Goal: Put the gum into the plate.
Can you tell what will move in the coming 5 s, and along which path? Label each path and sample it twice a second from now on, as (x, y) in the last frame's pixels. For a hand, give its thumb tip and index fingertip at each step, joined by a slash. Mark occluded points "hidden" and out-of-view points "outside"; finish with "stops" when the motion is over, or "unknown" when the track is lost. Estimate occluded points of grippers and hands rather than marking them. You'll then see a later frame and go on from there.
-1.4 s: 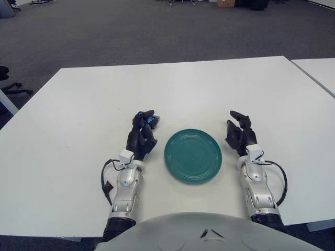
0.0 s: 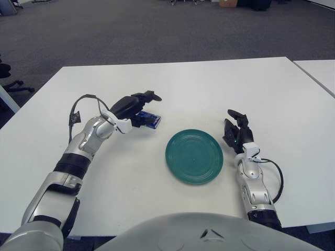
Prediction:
blue and pink gum pack: (147, 119) (147, 119) (147, 119) (147, 119) (147, 119) (146, 118) (143, 119) (141, 121) (142, 108) (148, 98) (167, 128)
hand on the left: (154, 121)/(161, 100) (151, 127)/(160, 106) (150, 131)/(159, 110) (149, 132)/(156, 113) (148, 133)/(154, 114) (146, 128)/(152, 114) (141, 127)/(150, 115) (138, 128)/(148, 117) (139, 116)/(150, 104) (143, 106)/(157, 94) (159, 126)/(174, 120)

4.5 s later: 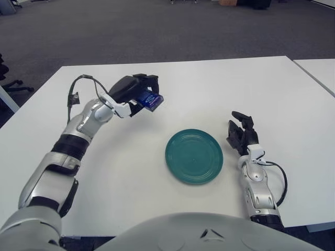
blue and pink gum pack: (148, 98) (167, 128) (191, 151) (197, 158) stops
hand on the left: (143, 106)/(157, 94) (159, 126)/(174, 120) (181, 139)/(194, 140) (187, 145)/(197, 150) (189, 145)/(200, 148) (194, 137)/(204, 127) (179, 102)/(185, 88) (163, 98)/(167, 86) (155, 119)/(155, 104) (146, 130)/(147, 113) (140, 135)/(143, 117)

